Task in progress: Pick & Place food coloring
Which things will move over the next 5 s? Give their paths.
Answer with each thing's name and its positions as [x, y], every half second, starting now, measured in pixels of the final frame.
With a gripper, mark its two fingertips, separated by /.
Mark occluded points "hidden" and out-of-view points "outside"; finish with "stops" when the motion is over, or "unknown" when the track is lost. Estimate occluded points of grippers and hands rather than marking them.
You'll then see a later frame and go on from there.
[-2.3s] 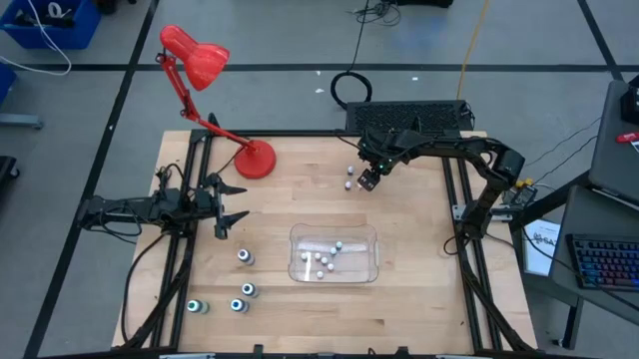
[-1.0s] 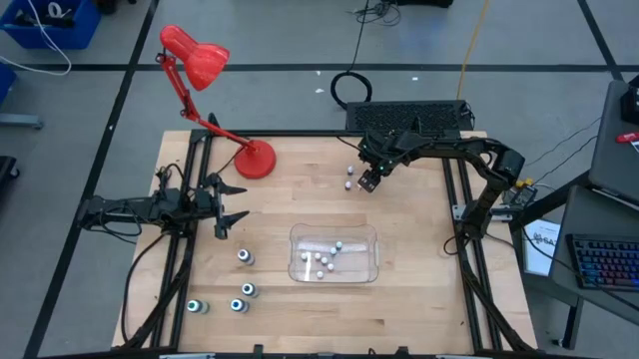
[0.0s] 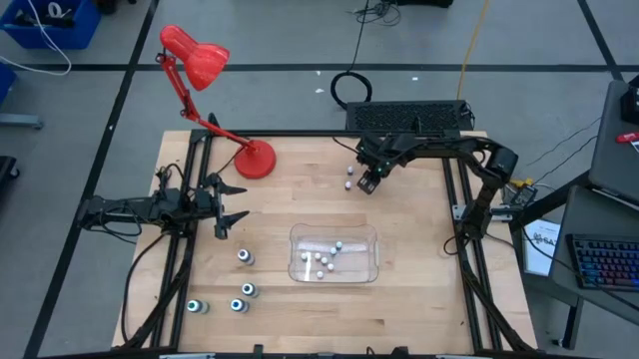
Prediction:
robot's right gripper: [368, 178]/[371, 174] [369, 179]/[373, 174] [369, 178]/[372, 174] [368, 175]/[369, 173] [357, 186]/[358, 183] [348, 242]/[349, 239] [344, 251]/[344, 248] [341, 256]/[341, 253] [341, 261]/[341, 258] [341, 264]/[341, 252] [341, 225]/[342, 213]

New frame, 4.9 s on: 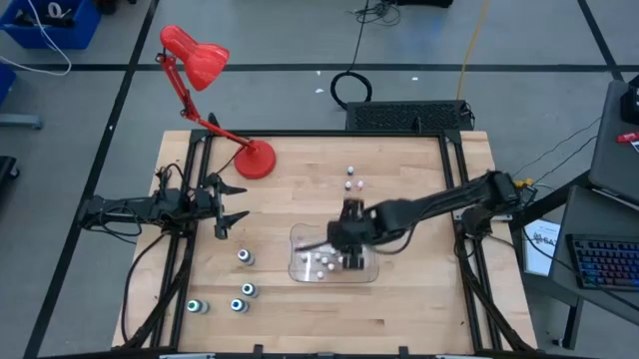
robot's right gripper: [339, 242]/[339, 230] [356, 188]/[358, 178] [358, 184]/[360, 175] [357, 184]/[360, 175] [358, 185]/[361, 175] [357, 187]/[360, 178] [358, 187]/[361, 178] [358, 187]/[360, 179] stops

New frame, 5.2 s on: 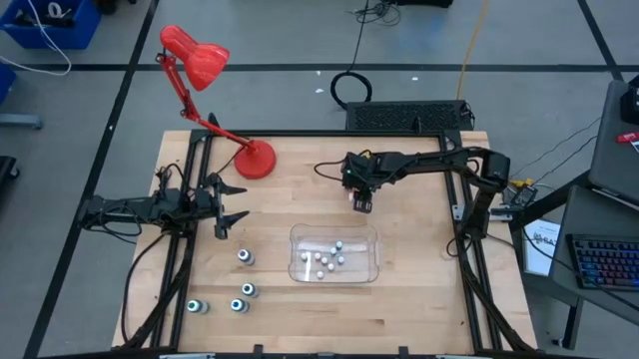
red food coloring bottle: [352, 193] [352, 193] hidden [350, 194] hidden hidden hidden hidden [336, 236] [334, 234] [330, 229]
robot's right gripper: [356, 193]/[358, 183] [354, 193]/[356, 182] [353, 195]/[354, 185] [354, 198]/[355, 188] [352, 199]/[352, 190] [351, 200]/[352, 191] [353, 199]/[354, 197] [347, 208]/[347, 205] [347, 227]/[346, 224] [329, 238]/[329, 234] [326, 234]/[325, 231]

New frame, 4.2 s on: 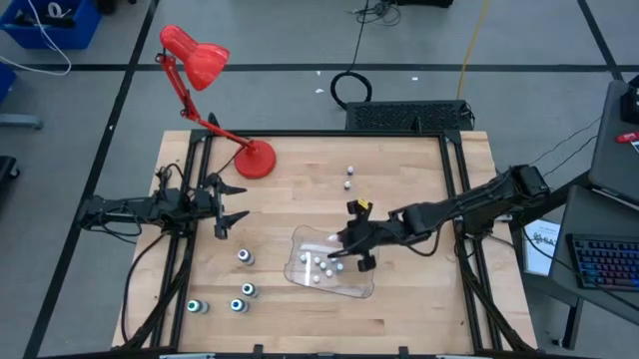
red food coloring bottle: [336, 236] [332, 232] [328, 227] [324, 222] [324, 224] stops
robot's left gripper: [249, 190]/[251, 211] [244, 185]/[246, 206] [248, 188]/[248, 208] [279, 191]/[283, 210] [315, 213]/[313, 235] [323, 211]/[322, 233] [321, 215]/[320, 232] [323, 222]/[321, 234] [323, 221]/[322, 232] [322, 219]/[321, 229] [321, 222]/[321, 226]
robot's right gripper: [339, 236]/[338, 233] [326, 239]/[326, 236] [326, 230]/[325, 227] [323, 223]/[322, 220] stops

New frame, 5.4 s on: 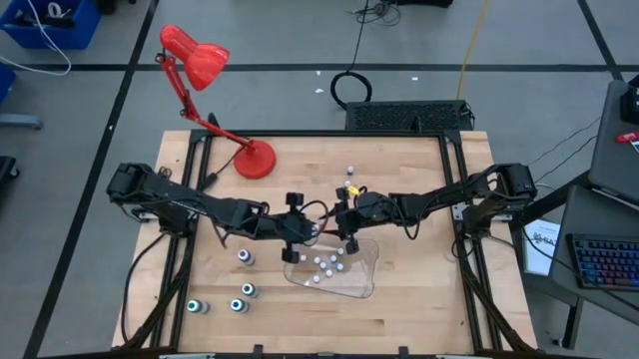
red food coloring bottle: [316, 228] [305, 234] hidden hidden hidden hidden hidden hidden hidden hidden [309, 247]
robot's left gripper: [318, 224]/[317, 228] [301, 233]/[300, 237] [300, 227]/[299, 231] [303, 240]/[302, 243] [303, 243]/[302, 246] [303, 245]/[303, 248] [303, 246]/[302, 250] [302, 247]/[302, 251] [303, 243]/[301, 255] [313, 234]/[310, 247] [303, 203]/[301, 218]
robot's right gripper: [320, 229]/[318, 218] [333, 205]/[334, 194] [345, 185]/[347, 173] [363, 169]/[366, 158] [364, 169]/[367, 158] [364, 169]/[367, 159] [364, 170]/[367, 159] [364, 170]/[367, 160] [364, 171]/[367, 160] [364, 171]/[367, 160] [368, 176]/[371, 166]

